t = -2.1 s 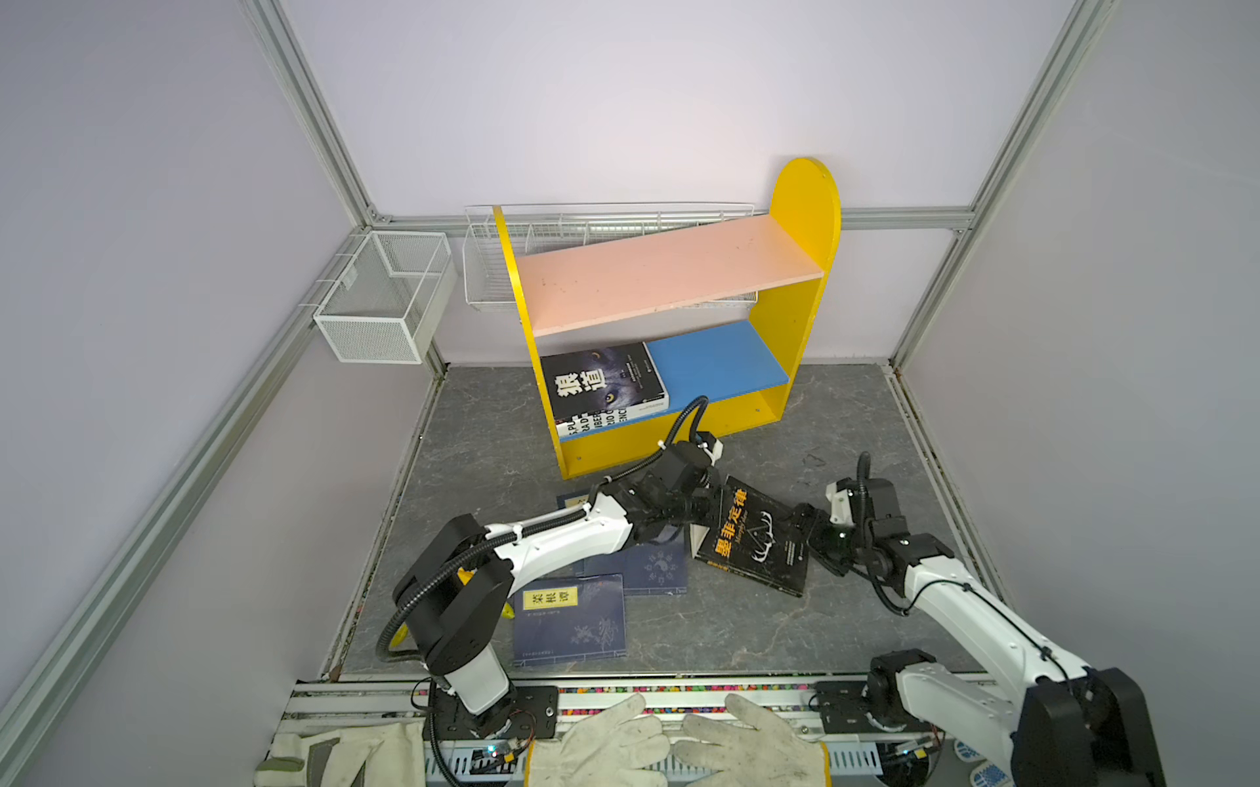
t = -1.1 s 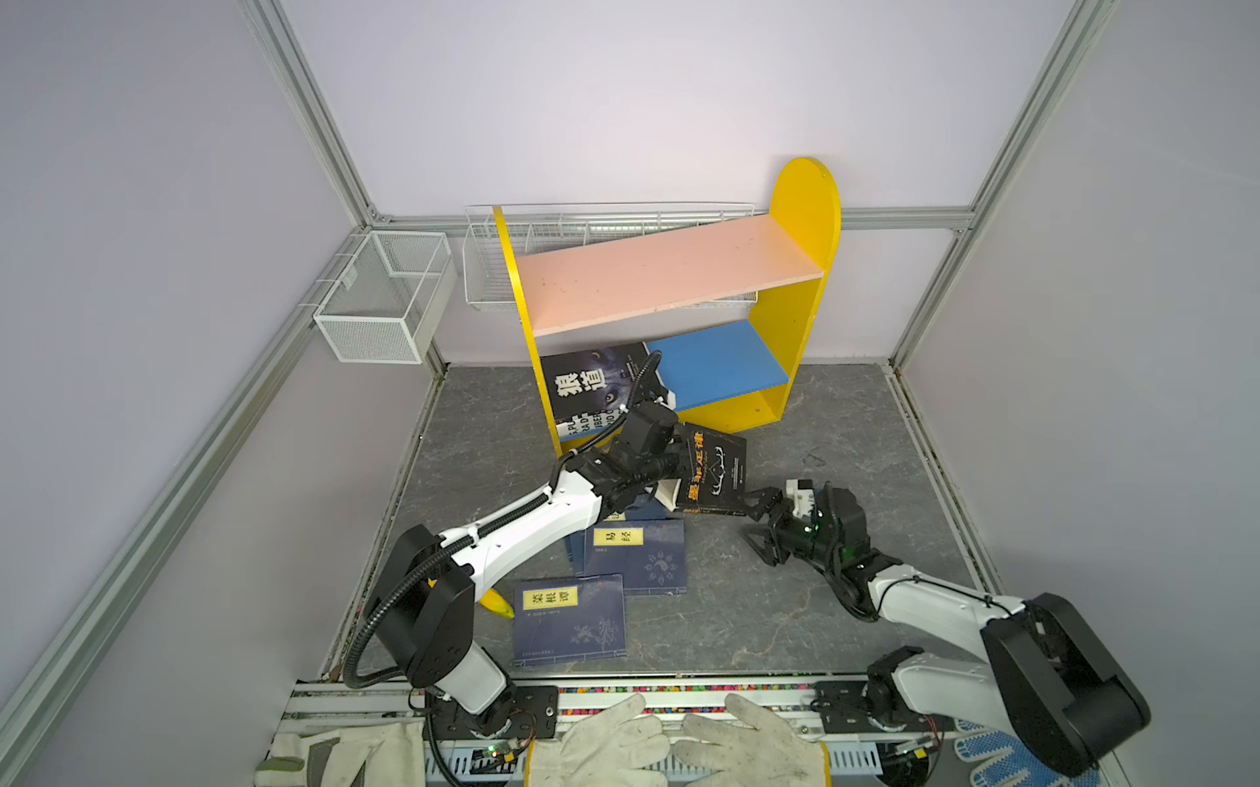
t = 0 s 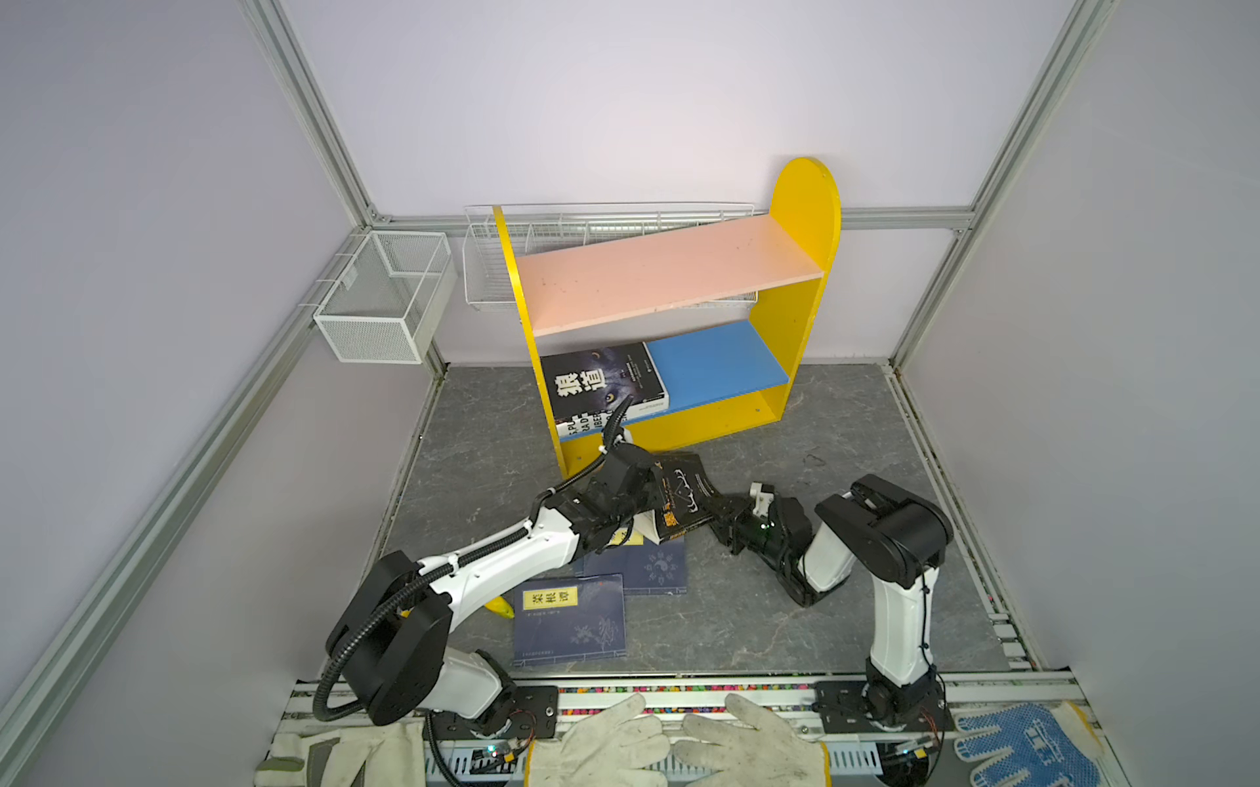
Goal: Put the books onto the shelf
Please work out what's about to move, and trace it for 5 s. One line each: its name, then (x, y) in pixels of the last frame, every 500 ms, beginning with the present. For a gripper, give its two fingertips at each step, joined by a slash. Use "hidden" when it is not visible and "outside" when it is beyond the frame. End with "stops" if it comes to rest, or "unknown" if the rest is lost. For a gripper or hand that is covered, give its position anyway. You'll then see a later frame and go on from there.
black book with orange title: (679, 494) (677, 498) (668, 452) (667, 458) (672, 443) (673, 435) (653, 433) (633, 454) (626, 470) (643, 467) (669, 459)
robot's left gripper: (654, 480)/(657, 479) (615, 491)/(660, 479) (622, 521)/(659, 502) (636, 509)/(657, 486) (649, 491)/(661, 475) (657, 461)/(659, 459) (637, 459)/(641, 457) (603, 476)/(608, 474) (604, 489)/(609, 487) (618, 480)/(625, 480) (639, 473)/(644, 474)
robot's right gripper: (703, 500)/(703, 510) (702, 490)/(702, 495) (695, 441)/(695, 445) (696, 444)/(697, 448) (703, 421)/(702, 425) (706, 422)/(704, 425) (700, 414)/(709, 428) (712, 431)/(735, 442) (733, 426)/(759, 434) (739, 447)/(759, 450) (738, 466)/(756, 466)

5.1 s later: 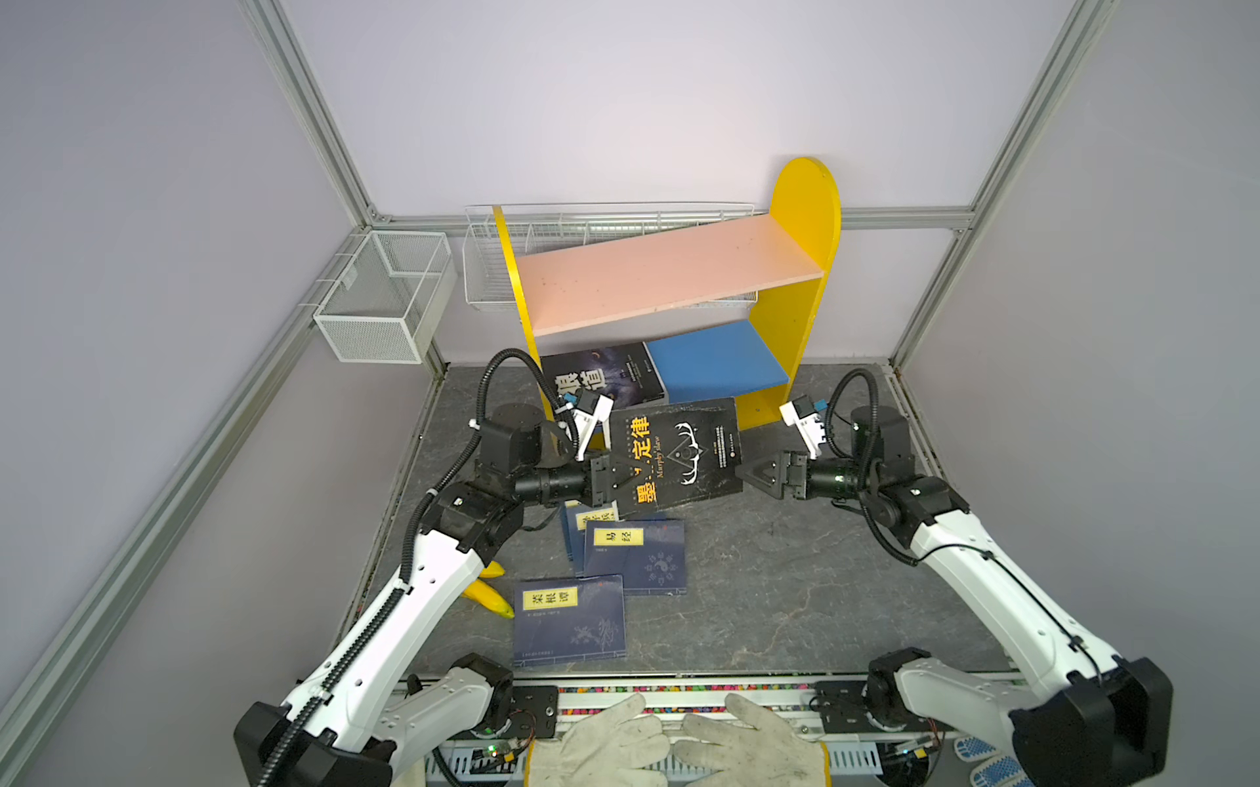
black book with orange title: (675, 456) (671, 431) (675, 435) (661, 412) (646, 389) (632, 366) (616, 365) (602, 364) stops
robot's left gripper: (644, 468)/(649, 469) (638, 446)/(641, 446) (641, 450)/(644, 451) (638, 445)/(641, 445) (560, 403)/(593, 397) (506, 430)/(558, 416) (524, 425)/(571, 413) (528, 421)/(574, 407) (531, 419)/(575, 402) (524, 423)/(567, 402) (522, 424)/(565, 402)
robot's right gripper: (736, 471)/(753, 471) (735, 469)/(740, 466) (737, 459)/(738, 456) (726, 456)/(726, 455) (696, 403)/(697, 404) (674, 379)/(676, 381) (651, 373)/(653, 375) (646, 368)/(648, 370) (641, 372)/(643, 374) (641, 372)/(645, 374) (650, 370)/(657, 372)

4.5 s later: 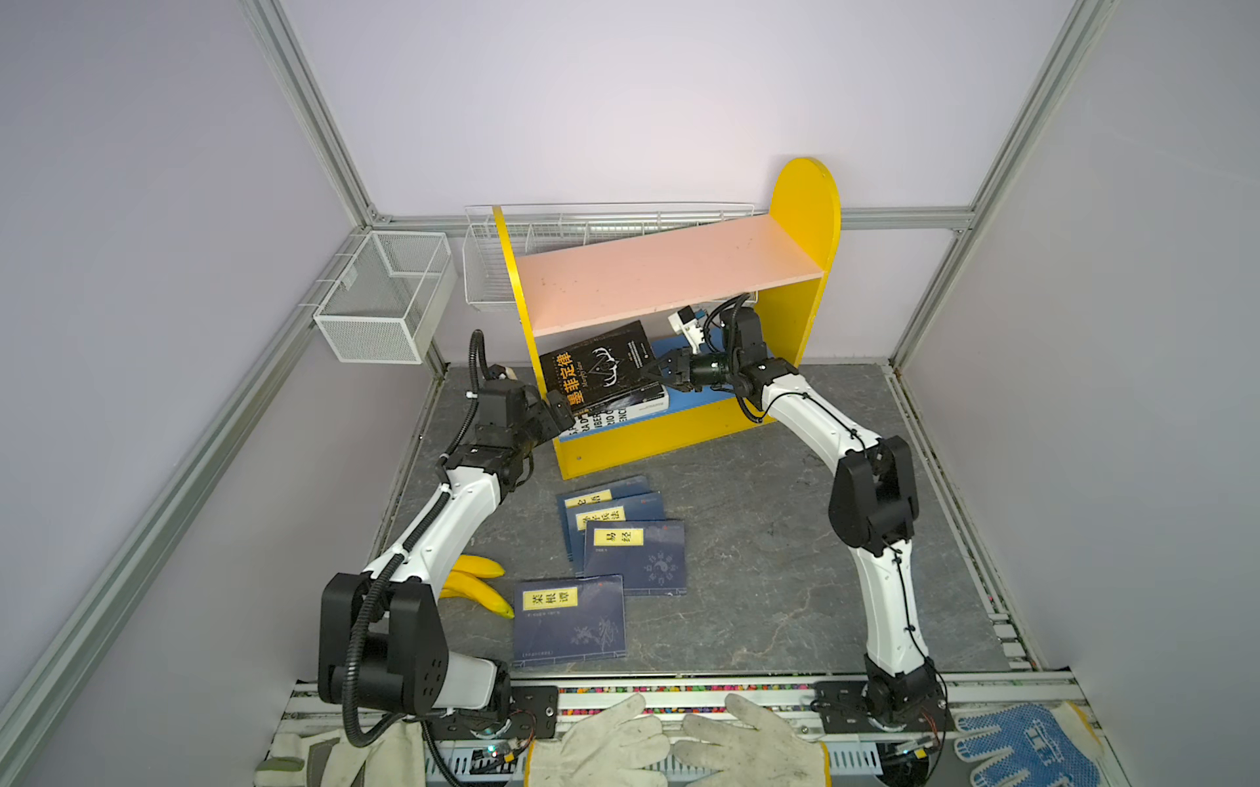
blue book with three-character label: (569, 618) (569, 618) (569, 618) (569, 618) (569, 618) (569, 618) (577, 622) (585, 615) (618, 549) (647, 490) (654, 473)
robot's left gripper: (524, 423)/(567, 402) (522, 424)/(565, 402) (523, 423)/(566, 401) (512, 416)/(558, 397) (503, 556)/(544, 521) (503, 605)/(536, 562) (521, 616)/(553, 575) (533, 606)/(563, 567) (545, 543)/(580, 512) (603, 507)/(630, 491) (626, 457)/(635, 454)
robot's right gripper: (641, 372)/(645, 374) (650, 370)/(657, 372) (647, 368)/(655, 370) (650, 377)/(671, 379) (682, 460)/(710, 468) (653, 564)/(687, 569) (606, 585)/(638, 590) (610, 597)/(621, 597) (643, 524)/(646, 525) (679, 468)/(681, 469) (679, 445)/(681, 446)

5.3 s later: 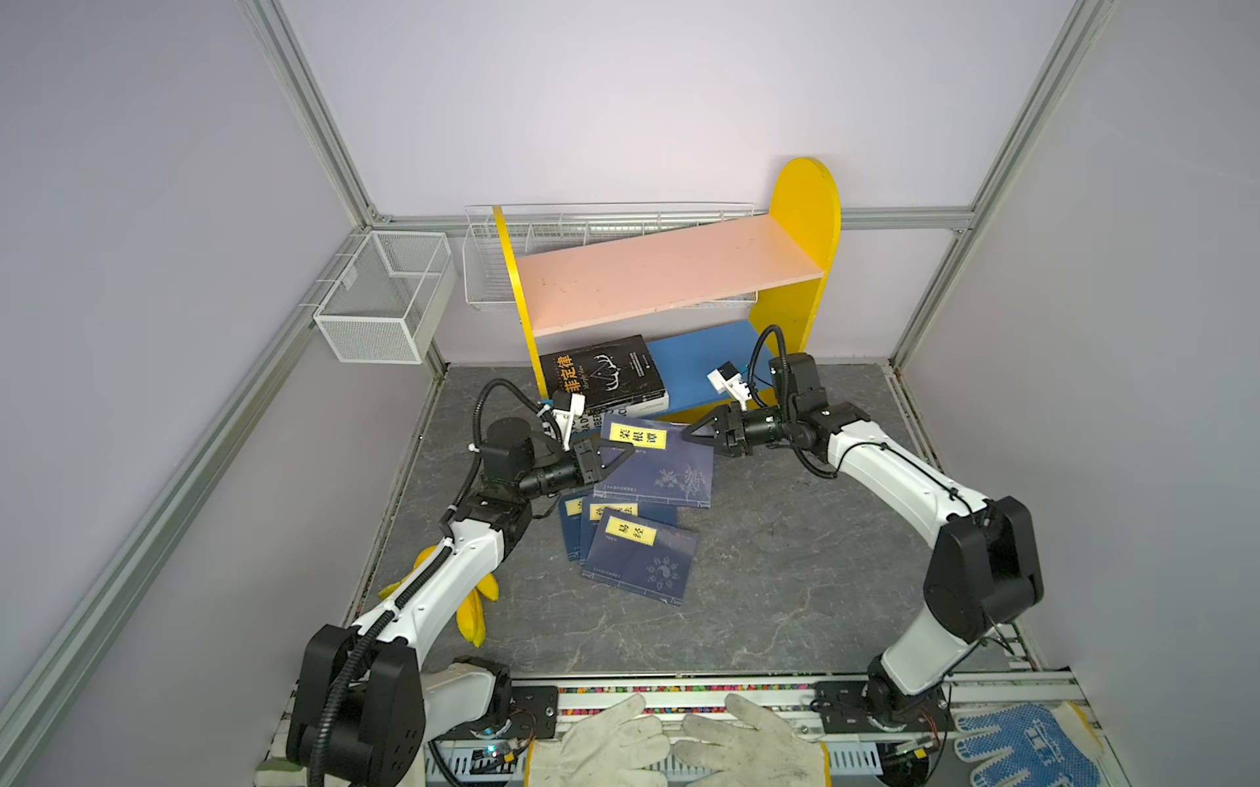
blue book with three-character label: (656, 460) (650, 439) (644, 417) (636, 397) (628, 378) (616, 362) (602, 360) (598, 364) stops
robot's left gripper: (629, 450)/(632, 449) (621, 427)/(623, 426) (620, 411)/(622, 410) (605, 393)/(613, 390) (528, 399)/(565, 384) (511, 423)/(557, 406) stops
robot's right gripper: (682, 437)/(688, 443) (698, 444)/(709, 461) (685, 438)/(688, 444) (677, 414)/(677, 415) (663, 387)/(664, 388) (652, 368)/(654, 368) (639, 366)/(640, 367) (631, 372)/(633, 372) (630, 378)/(632, 379) (630, 375)/(636, 379) (648, 366)/(656, 370)

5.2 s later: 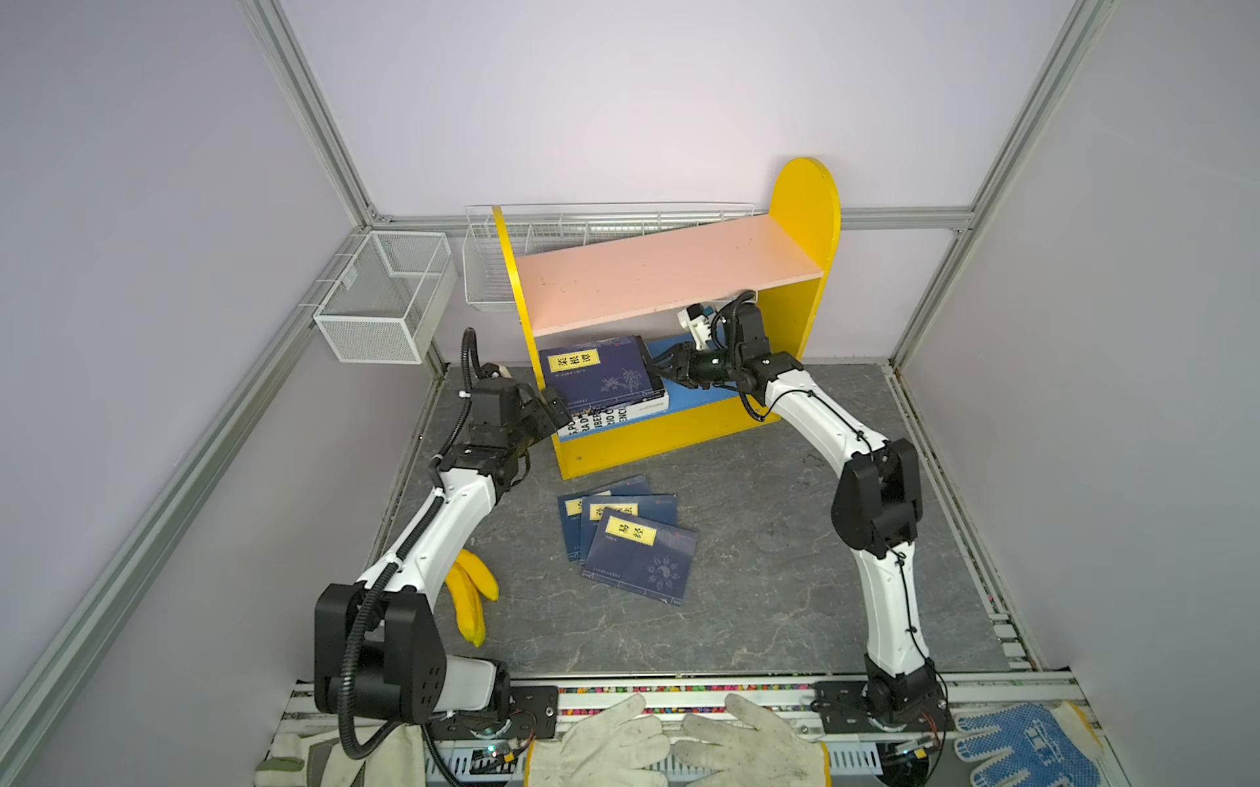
robot's left gripper: (521, 422)/(563, 398) (522, 421)/(564, 397) (524, 419)/(565, 395) (519, 408)/(561, 386) (555, 479)/(596, 466) (573, 554)/(612, 536) (568, 563)/(605, 540) (581, 572)/(616, 551) (594, 564)/(623, 544) (612, 550)/(629, 537) (620, 542)/(623, 540)
robot's right gripper: (647, 366)/(655, 370) (637, 370)/(644, 373) (635, 367)/(642, 370) (640, 366)/(652, 370) (695, 407)/(720, 413) (710, 546)/(747, 555) (688, 547)/(720, 556) (671, 546)/(688, 551) stops

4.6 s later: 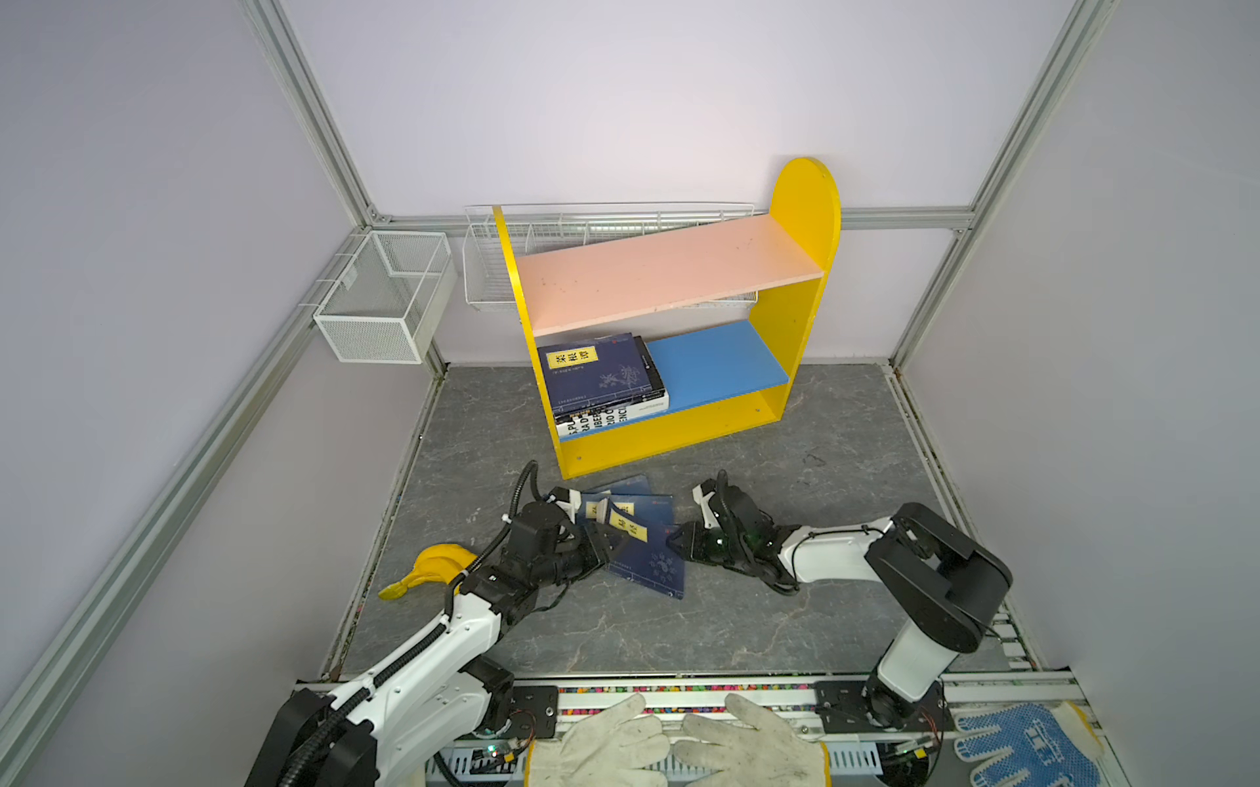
blue book with two-character label: (642, 547) (649, 537) (656, 447) (664, 385) (665, 379) (654, 375) (642, 376) (634, 382) (624, 389) (621, 385) (613, 370)
robot's left gripper: (615, 546)/(627, 537) (622, 536)/(625, 534) (630, 442)/(634, 441) (627, 386)/(630, 385) (627, 386)/(629, 385) (619, 387)/(630, 381) (598, 397)/(609, 389) (601, 403)/(603, 401) (596, 406)/(598, 405) (589, 405)/(602, 395) (538, 406)/(575, 389)
robot's right gripper: (667, 543)/(678, 546) (671, 527)/(694, 532) (697, 446)/(720, 449) (693, 444)/(704, 441) (696, 408)/(696, 407) (695, 399)/(694, 399) (679, 390)/(678, 391) (678, 388)/(672, 393) (675, 400)/(673, 405) (668, 391)/(668, 392) (659, 371)/(660, 373)

